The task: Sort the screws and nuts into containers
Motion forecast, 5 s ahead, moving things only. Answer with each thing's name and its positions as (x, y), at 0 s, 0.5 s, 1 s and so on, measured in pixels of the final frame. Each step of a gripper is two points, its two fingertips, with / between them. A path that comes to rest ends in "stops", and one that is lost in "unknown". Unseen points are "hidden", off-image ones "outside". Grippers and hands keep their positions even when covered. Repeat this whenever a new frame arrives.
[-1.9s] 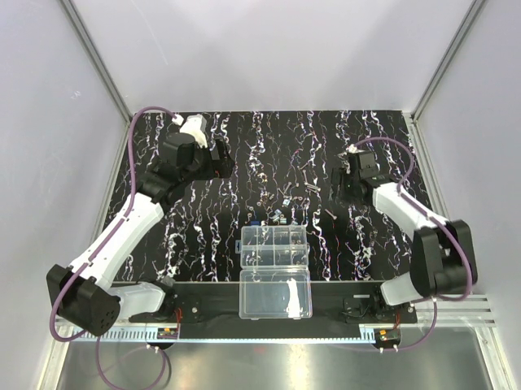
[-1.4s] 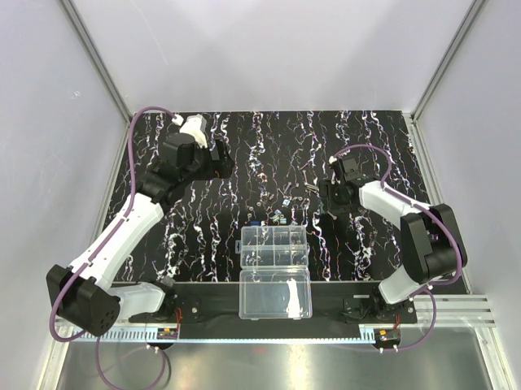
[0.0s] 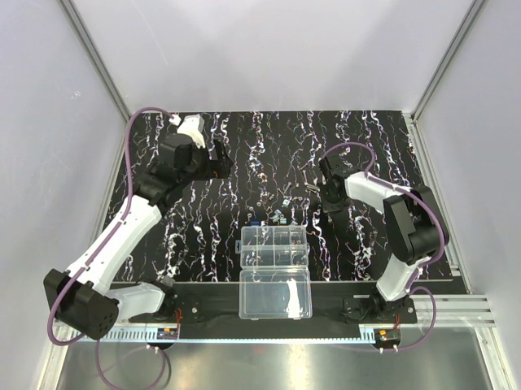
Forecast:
long silver screw: (331, 214) hidden hidden hidden (278, 237) stops
robot's right gripper: (329, 213)/(329, 213) (303, 195)/(303, 195) (278, 226)/(278, 226) (279, 229)/(279, 229) (274, 232)/(283, 229) (292, 185)/(308, 183) (307, 170)/(320, 168) (302, 171)/(313, 169) (304, 176)/(310, 175) (308, 174)/(308, 174) (295, 175)/(295, 175)

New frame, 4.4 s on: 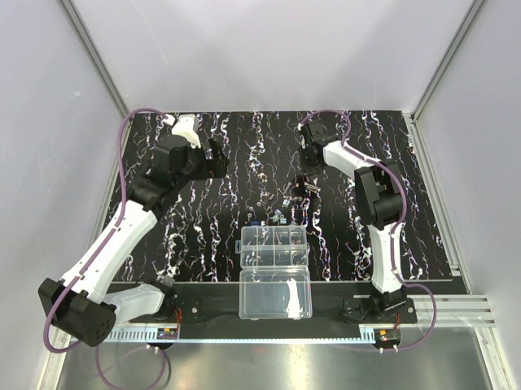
long silver screw: (306, 176) hidden hidden (282, 231) (285, 236) stops
robot's right gripper: (308, 174)/(308, 174) (299, 168)/(299, 168) (288, 222)/(288, 222) (280, 227)/(280, 227) (278, 232)/(284, 230) (283, 195)/(296, 193) (307, 168)/(319, 168) (307, 175)/(316, 173) (304, 182)/(312, 180) (308, 186)/(311, 184) (310, 181)/(310, 181)

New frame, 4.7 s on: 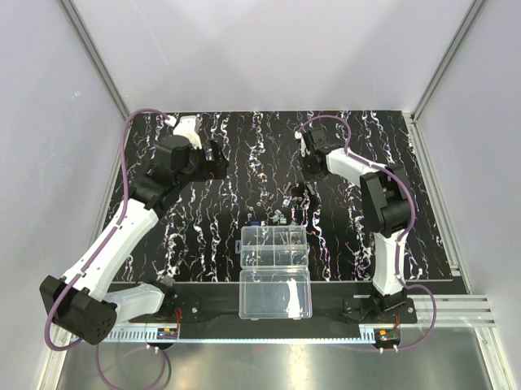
long silver screw: (308, 184) (308, 179) hidden (285, 232) (287, 237) stops
robot's right gripper: (309, 182)/(309, 182) (309, 180)/(309, 180) (292, 200)/(292, 200) (281, 230)/(281, 230) (274, 230)/(286, 227) (306, 159)/(321, 159) (316, 165)/(329, 166) (314, 168)/(326, 168) (309, 178)/(318, 178) (307, 186)/(314, 186) (313, 188)/(313, 188)

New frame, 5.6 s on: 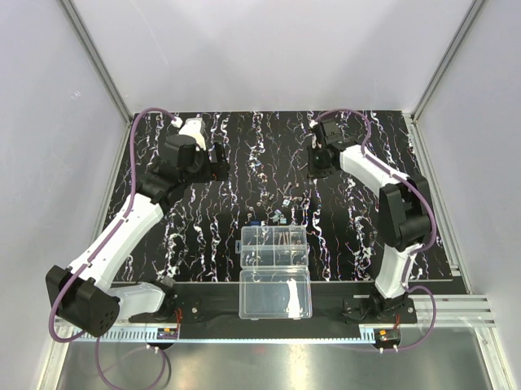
long silver screw: (311, 177) hidden (282, 230) (282, 234) (280, 238) stops
robot's right gripper: (310, 177)/(310, 177) (279, 210)/(279, 210) (279, 228)/(279, 228) (279, 231)/(280, 231) (279, 231)/(286, 230) (304, 172)/(318, 174) (287, 179)/(297, 180) (284, 181)/(292, 182) (286, 184)/(292, 185) (289, 186)/(289, 186) (287, 175)/(287, 175)

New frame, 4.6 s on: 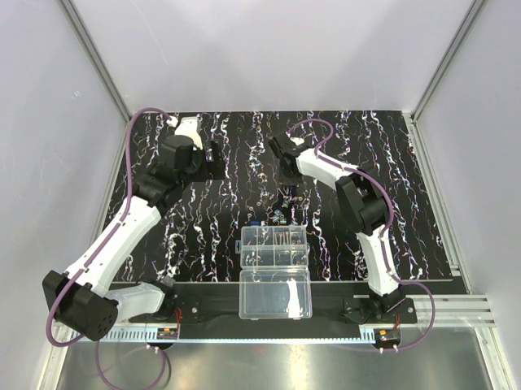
long silver screw: (287, 188) hidden hidden hidden (282, 232) (282, 238) stops
robot's right gripper: (289, 186)/(289, 186) (286, 170)/(286, 170) (279, 219)/(279, 219) (280, 230)/(280, 230) (279, 228)/(279, 228) (280, 231)/(282, 230) (279, 199)/(292, 197) (299, 179)/(310, 180) (305, 162)/(313, 164) (303, 161)/(310, 163) (305, 165)/(309, 166)

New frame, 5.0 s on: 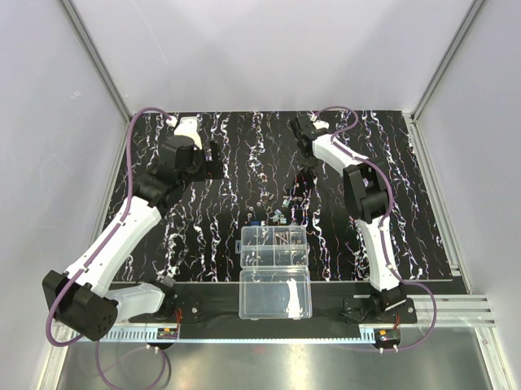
thin dark screw: (304, 167) (305, 167) hidden hidden hidden hidden (283, 253) stops
robot's right gripper: (305, 165)/(309, 166) (307, 165)/(307, 165) (303, 166)/(303, 166) (276, 208)/(276, 208) (279, 236)/(279, 236) (283, 254)/(283, 254) (283, 256)/(284, 255) (278, 229)/(289, 226) (306, 194)/(316, 195) (305, 198)/(310, 199) (304, 201)/(306, 201)

